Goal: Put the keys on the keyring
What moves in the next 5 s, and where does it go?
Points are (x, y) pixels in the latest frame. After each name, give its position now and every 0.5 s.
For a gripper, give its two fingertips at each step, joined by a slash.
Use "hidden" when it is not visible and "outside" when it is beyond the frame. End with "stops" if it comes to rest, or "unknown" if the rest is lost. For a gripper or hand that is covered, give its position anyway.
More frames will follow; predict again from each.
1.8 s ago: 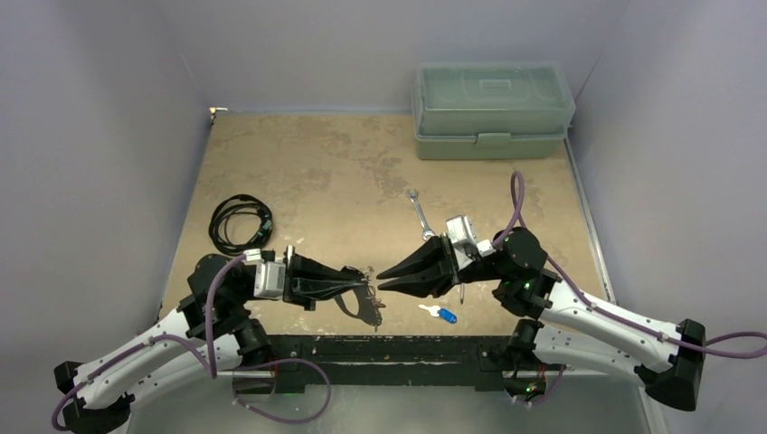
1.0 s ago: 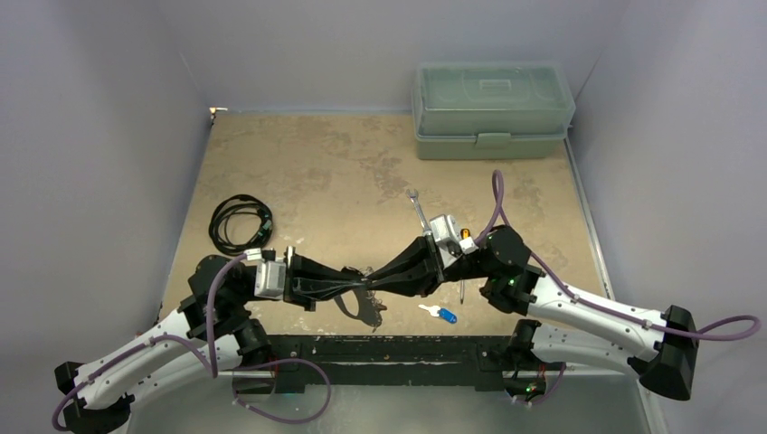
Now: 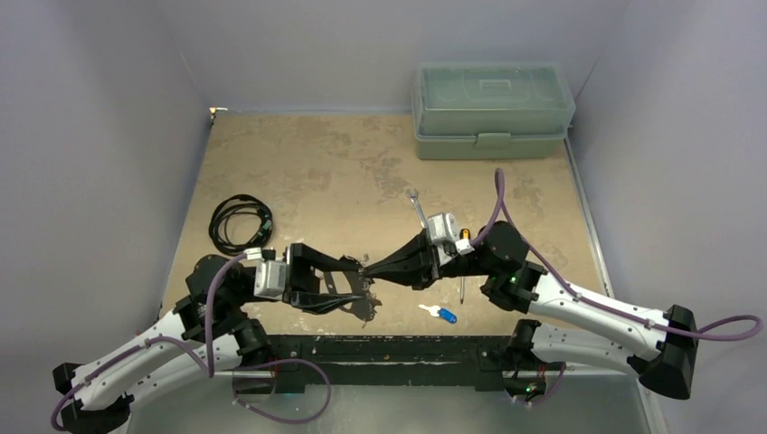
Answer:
metal keyring plate with rings: (354, 291) (369, 267) (384, 262) (392, 260) (402, 248) (415, 233) (443, 211) (455, 208) stops
robot's left gripper: (366, 267)/(366, 291) (343, 236)/(353, 278) (354, 249)/(361, 274) (366, 267)/(368, 286) (371, 264)/(374, 280) (388, 265)/(394, 274) (416, 286)/(420, 295) (428, 313)/(431, 319) (442, 316)/(444, 322) (449, 319)/(450, 321) (450, 319)/(451, 320)
robot's right gripper: (363, 274)/(363, 274) (365, 253)/(365, 253) (380, 258)/(380, 257) (391, 253)/(391, 253) (388, 250)/(388, 250) (415, 218)/(415, 218) (441, 195)/(441, 195) (452, 194)/(453, 194) stops

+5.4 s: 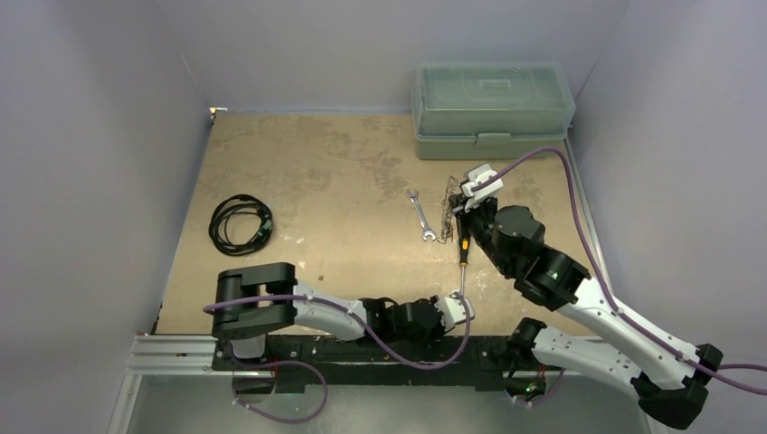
robot's left gripper: (449, 325)/(449, 326) (450, 315)/(453, 323) (450, 312)/(453, 319) (443, 307)/(450, 319) (436, 308)/(441, 321) (439, 307)/(441, 314) (442, 307)/(443, 309) (436, 310)/(436, 311) (436, 291)/(436, 292) (402, 291)/(407, 295) (396, 288)/(405, 297)

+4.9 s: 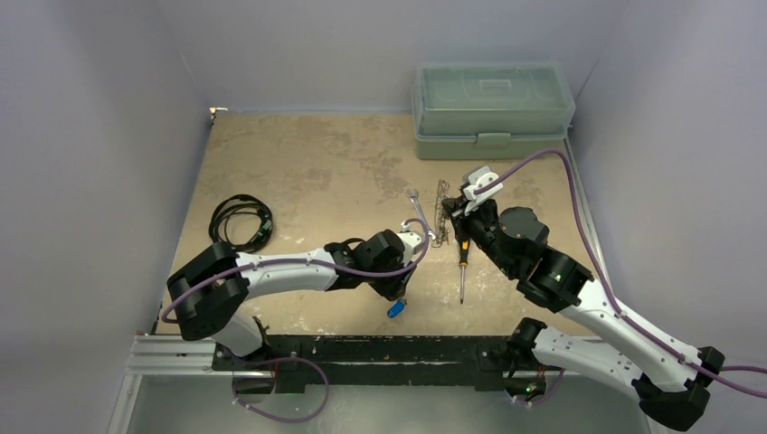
metal keyring plate with rings: (441, 213) (440, 213) (440, 213) (440, 213) (440, 214) (438, 215) (423, 224) (398, 250) (395, 264) (397, 271) (398, 280)
key with blue tag: (399, 305) (397, 307) (401, 306) (407, 305) (412, 301) (409, 290) (393, 277) (368, 262) (361, 267) (369, 274) (377, 277)
robot's left gripper: (394, 285)/(403, 294) (401, 294)/(408, 304) (405, 296)/(410, 302) (410, 299)/(411, 300) (415, 294)/(416, 295) (412, 287)/(412, 288) (394, 271)/(395, 273) (366, 253)/(367, 255) (362, 260)/(363, 262) (369, 270)/(370, 272) (378, 271)/(378, 273)
robot's right gripper: (444, 199)/(444, 199) (444, 199)/(444, 199) (442, 200)/(442, 200) (442, 200)/(442, 200) (442, 200)/(442, 200) (441, 201)/(441, 201) (428, 208)/(428, 208) (392, 247)/(392, 247) (387, 259)/(387, 259) (389, 269)/(389, 269) (390, 277)/(390, 277)

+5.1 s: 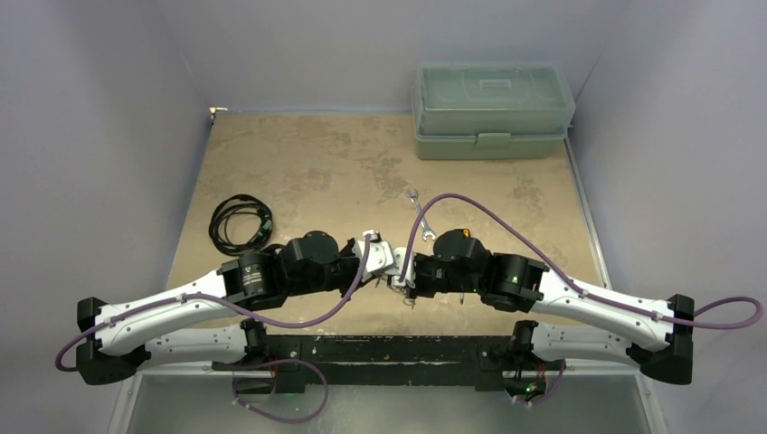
metal keyring plate with rings: (398, 282) (399, 285) (402, 286) (407, 289) (411, 291) (412, 294) (410, 290) (405, 283) (397, 277) (389, 277) (383, 279)
key with blue tag: (379, 278) (379, 282) (381, 284) (385, 286) (390, 288) (393, 288) (394, 289) (402, 314) (407, 333) stops
robot's left gripper: (382, 272)/(382, 274) (385, 273)/(386, 275) (387, 277)/(388, 279) (394, 283)/(394, 285) (397, 284)/(397, 286) (399, 284)/(399, 285) (399, 284)/(399, 286) (388, 292)/(388, 293) (365, 256)/(371, 269) (366, 260)/(372, 281) (373, 266)/(375, 277)
robot's right gripper: (390, 278)/(390, 278) (389, 280)/(389, 280) (392, 282)/(392, 282) (397, 285)/(397, 285) (401, 286)/(401, 285) (405, 286)/(405, 286) (407, 283)/(407, 283) (402, 267)/(402, 267) (399, 263)/(399, 263) (389, 269)/(390, 269) (381, 272)/(381, 272)

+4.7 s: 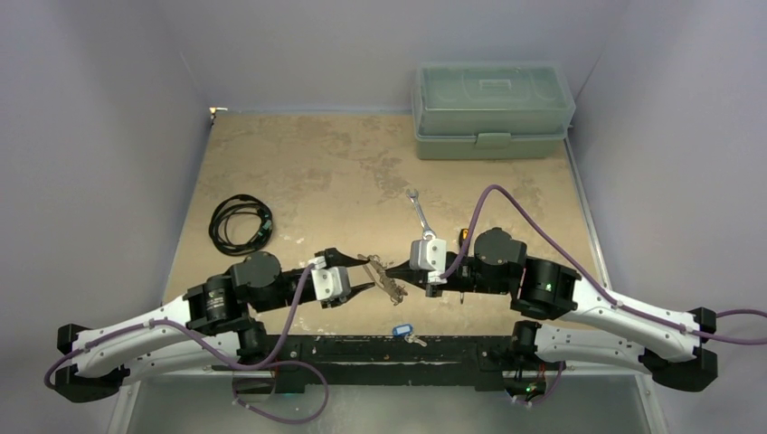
metal keyring plate with rings: (385, 279) (381, 280) (380, 283) (375, 284) (371, 282) (366, 280) stops
robot's left gripper: (370, 263)/(375, 282) (374, 266)/(376, 276) (378, 275)/(378, 277) (373, 275)/(373, 277) (369, 274)/(369, 277) (365, 273)/(366, 275) stops
robot's right gripper: (386, 272)/(386, 271) (381, 273)/(381, 273) (379, 275)/(379, 275) (376, 279)/(376, 270) (371, 279)/(371, 272) (369, 275)/(369, 274) (369, 278)/(369, 273) (368, 280)/(368, 272) (367, 277)/(367, 267) (365, 281)/(365, 270) (361, 278)/(361, 270)

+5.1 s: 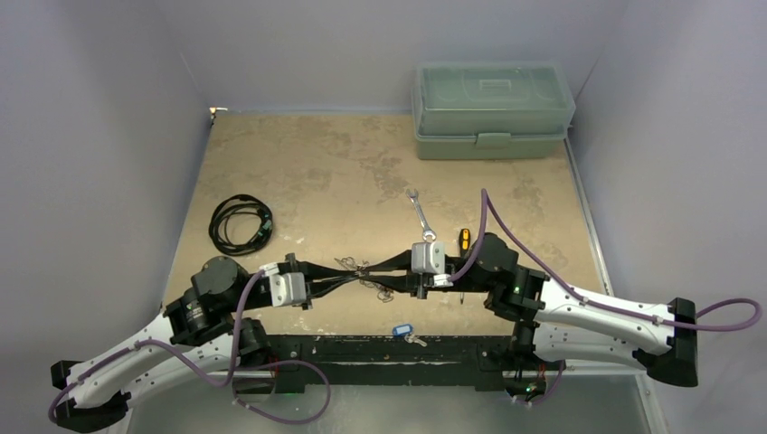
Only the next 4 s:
metal keyring plate with rings: (366, 278) (368, 276) (377, 291) (389, 302) (399, 310) (401, 316) (388, 317) (387, 293) (388, 271)
robot's left gripper: (360, 273)/(360, 275) (358, 269)/(360, 281) (338, 240)/(347, 294) (376, 275)/(371, 308) (387, 306)/(386, 308) (384, 303)/(384, 305) (379, 291)/(373, 300) (375, 259)/(375, 275) (320, 225)/(351, 239)
robot's right gripper: (359, 276)/(359, 271) (360, 273)/(360, 272) (376, 287)/(376, 287) (386, 305)/(386, 305) (393, 306)/(393, 306) (391, 296)/(391, 296) (394, 297)/(394, 297) (393, 290)/(393, 290) (389, 264)/(389, 264)

